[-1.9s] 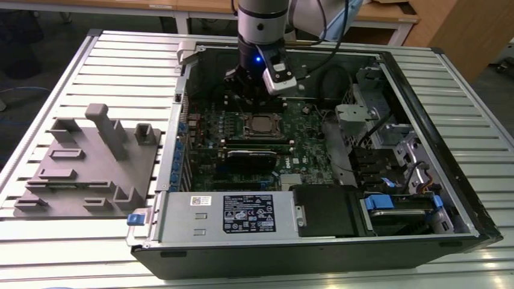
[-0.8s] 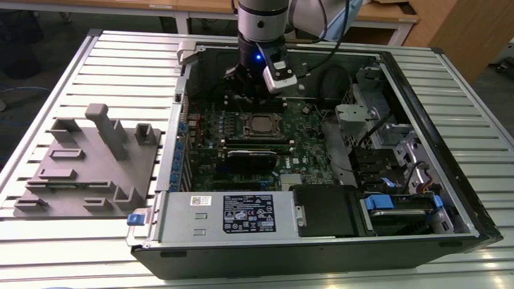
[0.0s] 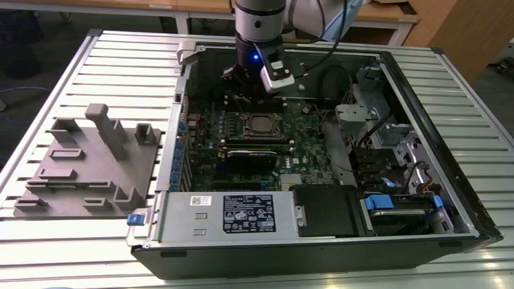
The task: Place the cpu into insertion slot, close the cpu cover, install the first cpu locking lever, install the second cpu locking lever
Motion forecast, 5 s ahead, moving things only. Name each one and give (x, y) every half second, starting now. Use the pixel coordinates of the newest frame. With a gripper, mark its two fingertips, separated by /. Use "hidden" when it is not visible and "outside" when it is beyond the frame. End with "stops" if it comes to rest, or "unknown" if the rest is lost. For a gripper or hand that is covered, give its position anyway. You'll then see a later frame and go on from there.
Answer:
gripper: (253, 111)/(253, 111) (251, 111)/(251, 111) (248, 111)/(248, 111) (245, 111)/(245, 111) stops

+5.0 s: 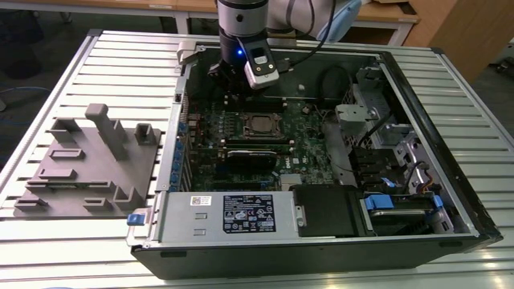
gripper: (242, 109)/(242, 109) (241, 109)/(241, 109) (241, 109)/(241, 109) (239, 109)/(239, 109) (237, 108)/(237, 108) (234, 108)/(234, 108) (232, 108)/(232, 108) stops

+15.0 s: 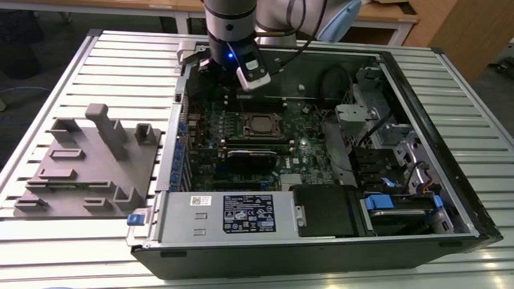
metal CPU locking lever: (241, 102) (242, 101) (244, 101) (257, 107) stops
gripper: (234, 97)/(234, 97) (237, 97)/(237, 97) (241, 97)/(241, 97) (243, 97)/(243, 97) (244, 97)/(244, 97) stops

